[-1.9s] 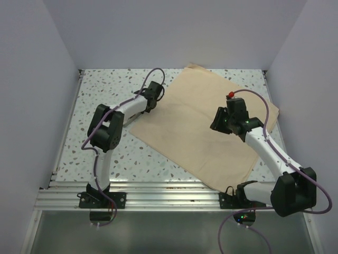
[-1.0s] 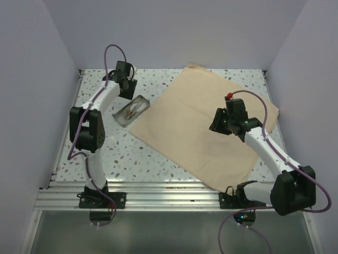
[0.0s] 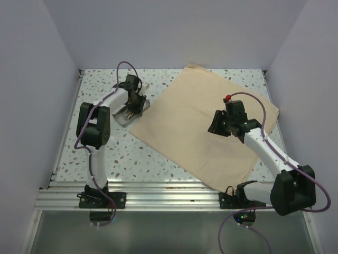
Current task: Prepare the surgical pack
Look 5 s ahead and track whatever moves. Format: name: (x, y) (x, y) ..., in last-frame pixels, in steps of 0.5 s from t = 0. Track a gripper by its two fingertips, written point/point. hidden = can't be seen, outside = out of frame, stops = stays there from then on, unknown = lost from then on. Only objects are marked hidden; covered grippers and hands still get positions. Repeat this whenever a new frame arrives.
metal instrument tray: (132, 111) (130, 114) (178, 105) (193, 124) (194, 127) (193, 125) (181, 125) (170, 126) stops
beige wrapping cloth: (205, 126) (205, 126) (205, 126) (205, 126) (205, 126) (205, 126) (197, 127) (188, 129) (185, 130) stops
robot's left gripper: (138, 114)/(141, 115) (139, 115)/(139, 115) (184, 106)/(184, 106) (202, 128)/(202, 128) (192, 125)/(197, 130) (164, 128)/(164, 128) (145, 131)/(145, 131) (125, 132)/(125, 132) stops
robot's right gripper: (209, 130)/(214, 131) (209, 130)/(214, 132) (220, 120)/(225, 121) (229, 118)/(234, 121) (226, 125)/(230, 127) (215, 143)/(215, 143) (187, 143)/(187, 143) (183, 146)/(183, 146) (198, 132)/(207, 133) (186, 118)/(193, 118) (186, 122)/(188, 122)

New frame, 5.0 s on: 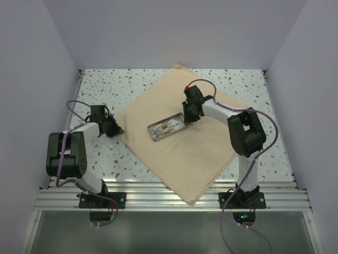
metal instrument tray: (168, 126) (178, 123) (187, 125) (187, 128) (189, 131) (189, 132) (188, 132) (187, 130) stops
robot's left gripper: (123, 131)/(123, 131) (120, 132)/(120, 132) (117, 125)/(120, 123) (117, 119)/(122, 117) (124, 136)/(129, 134) (125, 134)/(130, 131) (123, 129)/(128, 126) (122, 129)/(127, 127) (122, 130)/(127, 128) (122, 130)/(127, 128) (125, 135)/(130, 133)
robot's right gripper: (185, 122)/(187, 122) (197, 124)/(197, 124) (207, 126)/(207, 126) (206, 128)/(207, 128) (209, 131)/(209, 131) (209, 134)/(209, 134) (208, 133)/(208, 133) (208, 133)/(208, 133) (205, 131)/(208, 130) (201, 139)/(213, 138) (193, 195)/(203, 188)

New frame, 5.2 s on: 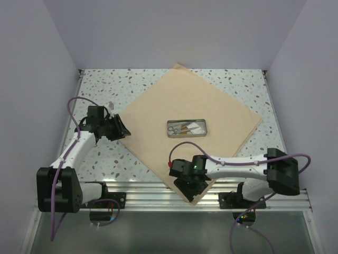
beige wrapping cloth: (185, 130) (185, 130) (185, 130) (185, 125) (184, 117) (184, 112) stops
robot's left gripper: (125, 136)/(130, 134) (126, 136)/(131, 134) (126, 137)/(131, 135) (125, 137)/(130, 135) (123, 137)/(128, 135) (118, 130)/(123, 128) (116, 127)/(122, 125) (114, 125)/(120, 122) stops
robot's right gripper: (190, 201)/(198, 193) (186, 204)/(193, 197) (193, 202)/(193, 201) (190, 169)/(190, 169) (191, 116)/(191, 116) (185, 92)/(185, 92) (186, 96)/(186, 96) (187, 94)/(187, 94) (184, 95)/(184, 95) (183, 97)/(183, 97) (182, 97)/(184, 96)

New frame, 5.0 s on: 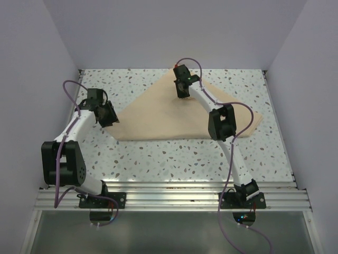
beige wrapping cloth: (184, 110) (184, 110) (184, 110) (184, 110) (184, 110) (184, 110) (184, 110) (186, 109) (188, 109) (190, 109) (193, 108)
robot's left gripper: (112, 124)/(118, 121) (111, 125)/(118, 122) (105, 129)/(112, 124) (105, 133)/(111, 128) (107, 131)/(110, 129) (108, 130)/(108, 130) (108, 130)/(108, 130) (110, 120)/(110, 120) (113, 116)/(113, 116) (126, 104)/(126, 104) (139, 100)/(139, 100)
robot's right gripper: (182, 97)/(183, 97) (182, 92)/(189, 91) (179, 94)/(179, 94) (177, 103)/(177, 103) (161, 110)/(161, 110) (159, 124)/(159, 124) (157, 137)/(157, 137) (158, 137)/(158, 137) (159, 133)/(159, 133) (159, 134)/(159, 134) (183, 106)/(183, 106)

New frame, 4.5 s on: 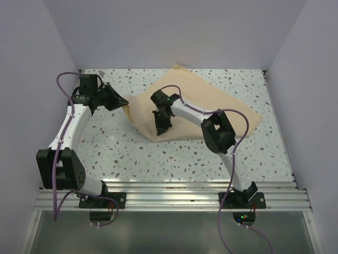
beige wrapping cloth: (190, 108) (193, 108) (197, 108) (200, 108) stops
robot's left gripper: (127, 102)/(127, 102) (141, 98)/(141, 98) (157, 95)/(157, 95) (185, 94)/(185, 94) (197, 104)/(197, 104) (200, 108)/(200, 108) (199, 110)/(203, 108) (182, 123)/(184, 123) (171, 130)/(172, 130) (179, 119)/(182, 119) (194, 125)/(195, 125)
robot's right gripper: (159, 134)/(159, 134) (194, 102)/(194, 102) (216, 127)/(216, 127) (216, 127)/(216, 127) (215, 127)/(215, 127) (215, 127)/(215, 127) (215, 127)/(215, 127) (212, 114)/(212, 114) (204, 115)/(204, 115) (229, 108)/(230, 109) (216, 132)/(216, 132)

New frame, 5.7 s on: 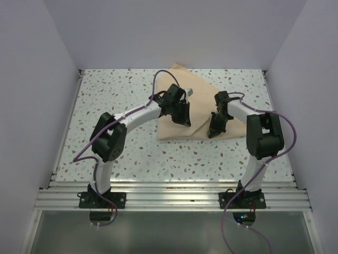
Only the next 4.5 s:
beige wrapping cloth: (200, 108) (200, 108) (200, 108) (200, 107) (200, 107) (199, 107) (197, 107) (192, 107) (188, 107) (185, 107)
robot's left gripper: (189, 125)/(190, 125) (172, 123)/(173, 123) (166, 121)/(168, 121) (163, 120)/(165, 121) (163, 121)/(165, 121) (162, 123)/(164, 124) (158, 115)/(160, 115) (157, 116)/(159, 115) (149, 120)/(151, 120) (149, 123)/(150, 123)
robot's right gripper: (210, 137)/(210, 137) (234, 113)/(238, 116) (246, 121)/(256, 129) (251, 116)/(259, 123) (252, 109)/(261, 117) (255, 109)/(259, 112) (254, 118)/(254, 118) (244, 100)/(244, 100) (194, 83)/(194, 83) (170, 99)/(170, 99)

